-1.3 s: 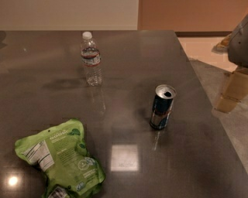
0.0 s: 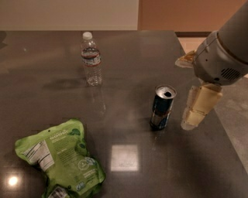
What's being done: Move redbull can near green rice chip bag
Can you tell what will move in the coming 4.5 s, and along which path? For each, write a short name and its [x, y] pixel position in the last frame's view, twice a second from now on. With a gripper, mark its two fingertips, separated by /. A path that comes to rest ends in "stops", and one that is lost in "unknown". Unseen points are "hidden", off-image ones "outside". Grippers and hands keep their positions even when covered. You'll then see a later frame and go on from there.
Red Bull can: [162, 108] [162, 108] [162, 108] [161, 109] [150, 115] [132, 126] [117, 137] [107, 143] [103, 146] [103, 147]
robot gripper: [176, 64]/[185, 128] [165, 73]/[174, 131] [157, 82]/[165, 126] [154, 91]/[158, 115] [140, 99]/[144, 117] [121, 109]/[126, 129] [105, 119]/[111, 141] [93, 127]/[100, 150] [89, 131]/[98, 156] [88, 131]/[99, 159]

